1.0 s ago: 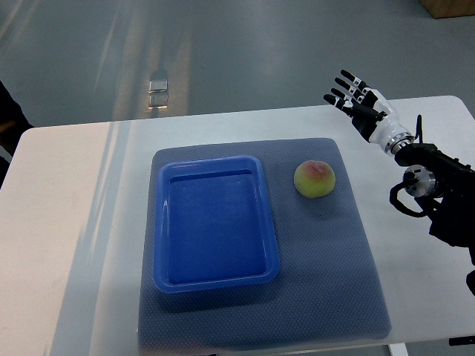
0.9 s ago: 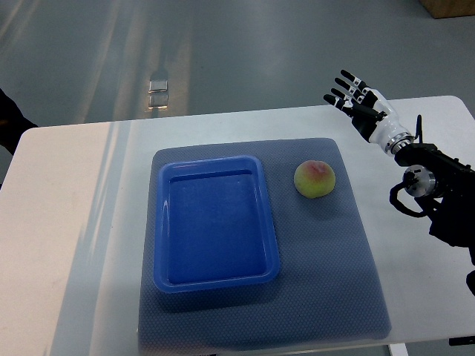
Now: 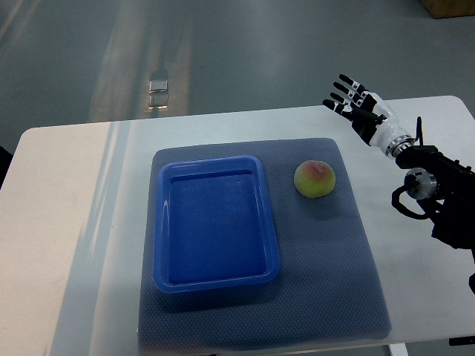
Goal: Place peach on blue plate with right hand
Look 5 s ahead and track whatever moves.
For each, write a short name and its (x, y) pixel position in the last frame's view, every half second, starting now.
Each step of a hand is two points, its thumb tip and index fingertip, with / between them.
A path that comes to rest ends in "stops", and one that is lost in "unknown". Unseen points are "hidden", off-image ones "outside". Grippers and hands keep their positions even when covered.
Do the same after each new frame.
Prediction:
yellow-red peach: (315, 179) (315, 179) (315, 179) (315, 179) (315, 178) (306, 171) (255, 162) (201, 191) (209, 209) stops
white and black right robot hand: (324, 102)/(340, 76) (321, 115)/(331, 78) (319, 165)/(299, 117) (323, 188)/(294, 143) (327, 195)/(297, 156) (318, 185)/(292, 155) (269, 176)/(241, 145) (217, 201)/(182, 172) (228, 211)/(185, 173) (259, 120)/(255, 68) (312, 88)/(337, 58)

